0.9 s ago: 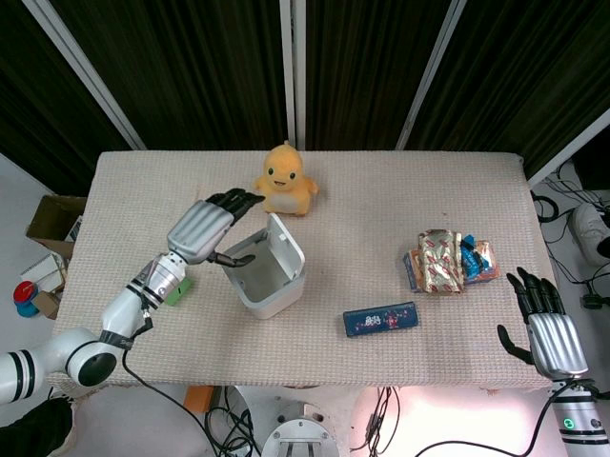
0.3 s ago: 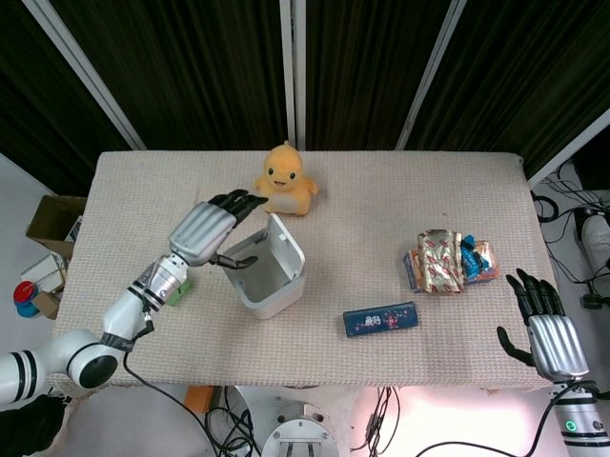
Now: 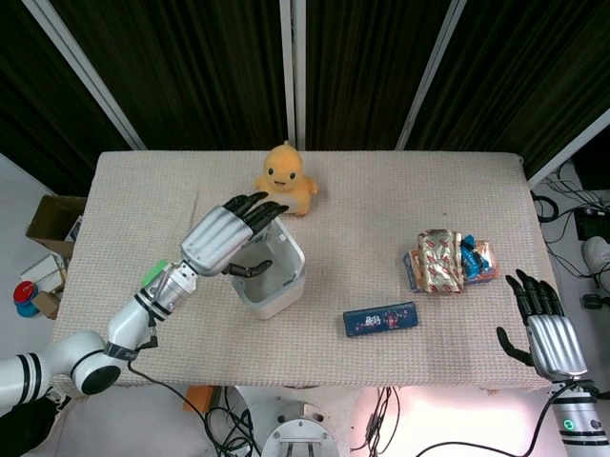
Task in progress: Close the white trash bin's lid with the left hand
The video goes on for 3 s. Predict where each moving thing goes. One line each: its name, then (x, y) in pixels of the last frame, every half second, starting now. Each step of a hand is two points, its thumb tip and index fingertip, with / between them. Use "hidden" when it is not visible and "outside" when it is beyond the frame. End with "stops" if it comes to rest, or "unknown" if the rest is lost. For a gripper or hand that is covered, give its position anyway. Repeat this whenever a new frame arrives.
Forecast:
left robot hand: (272, 262)/(288, 208) (295, 276)/(317, 237) (295, 274)/(315, 241) (275, 288)/(296, 254) (258, 297)/(278, 263) (249, 300)/(267, 267) (240, 298)/(256, 262)

